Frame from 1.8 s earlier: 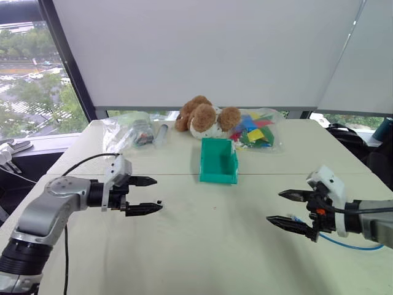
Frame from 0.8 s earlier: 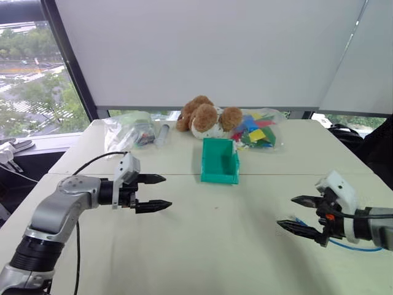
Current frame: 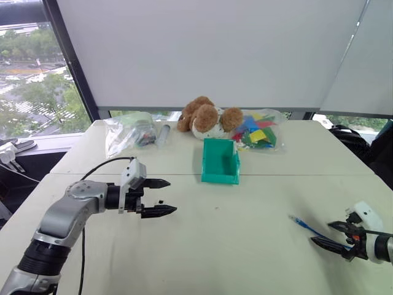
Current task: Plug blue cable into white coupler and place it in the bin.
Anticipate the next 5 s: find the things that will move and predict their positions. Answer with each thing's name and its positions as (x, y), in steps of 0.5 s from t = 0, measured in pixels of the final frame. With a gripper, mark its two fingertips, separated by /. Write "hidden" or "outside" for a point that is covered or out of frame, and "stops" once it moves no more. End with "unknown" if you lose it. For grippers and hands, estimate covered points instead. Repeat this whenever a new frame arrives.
blue network cable: (335, 240) (298, 226) (260, 212) (242, 215) (238, 217) stops
left gripper: (171, 184)/(177, 208) (170, 181)/(176, 205) (169, 178)/(175, 202) (167, 180)/(174, 204) (157, 182)/(163, 205) (156, 191)/(159, 213) (162, 199)/(164, 214) (166, 203)/(168, 210) (164, 198)/(165, 215) (158, 188)/(159, 211) (172, 186)/(170, 212)
right gripper: (327, 224)/(310, 238) (284, 218)/(275, 226) (241, 211)/(239, 215) (223, 212)/(224, 221) (214, 200)/(215, 221) (214, 195)/(213, 221) (217, 196)/(215, 222) (219, 197)/(217, 223) (222, 200)/(219, 226) (224, 203)/(221, 226) (224, 206)/(221, 226)

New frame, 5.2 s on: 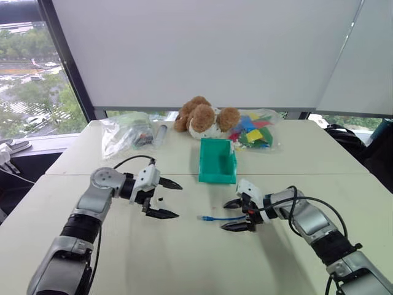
blue network cable: (238, 217) (237, 220) (232, 228) (232, 229) (232, 229) (236, 201) (243, 172) (247, 167) (248, 161) (248, 152) (245, 140)
left gripper: (183, 189)/(179, 216) (191, 197)/(186, 225) (192, 203)/(187, 231) (200, 215)/(194, 243) (199, 219)/(196, 237) (204, 203)/(204, 211) (211, 183)/(212, 187) (216, 179)/(215, 184) (214, 178)/(215, 185) (204, 174)/(210, 191) (169, 178)/(174, 199)
right gripper: (223, 206)/(220, 227) (220, 211)/(218, 228) (214, 223)/(214, 235) (222, 211)/(223, 235) (227, 206)/(226, 234) (232, 197)/(224, 220) (225, 188)/(215, 199) (214, 177)/(212, 180) (217, 176)/(215, 178) (214, 174)/(212, 177) (212, 172)/(211, 174)

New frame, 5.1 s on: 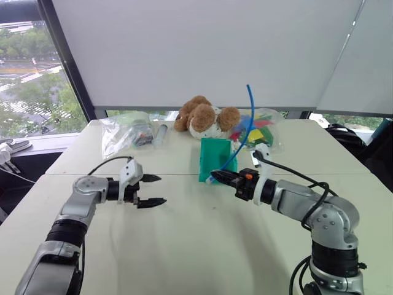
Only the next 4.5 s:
blue network cable: (245, 138) (242, 138) (225, 146) (200, 171) (194, 187) (196, 192) (195, 199) (190, 202) (196, 182) (217, 109)
white coupler: hidden (163, 202) (180, 207) (207, 221) (208, 222) (209, 222) (210, 223) (209, 224) (207, 214) (214, 153)
left gripper: (161, 179)/(167, 200) (167, 196)/(171, 214) (185, 207)/(187, 214) (211, 222)/(213, 230) (212, 223)/(213, 231) (213, 223)/(214, 231) (214, 223)/(215, 231) (213, 221)/(213, 232) (203, 206)/(202, 231) (178, 180)/(184, 202)
right gripper: (212, 171)/(211, 174) (211, 174)/(210, 177) (210, 185)/(209, 188) (204, 200)/(204, 206) (201, 211)/(201, 215) (205, 210)/(205, 215) (207, 213)/(207, 218) (205, 213)/(205, 217) (206, 201)/(206, 205) (216, 142)/(216, 145)

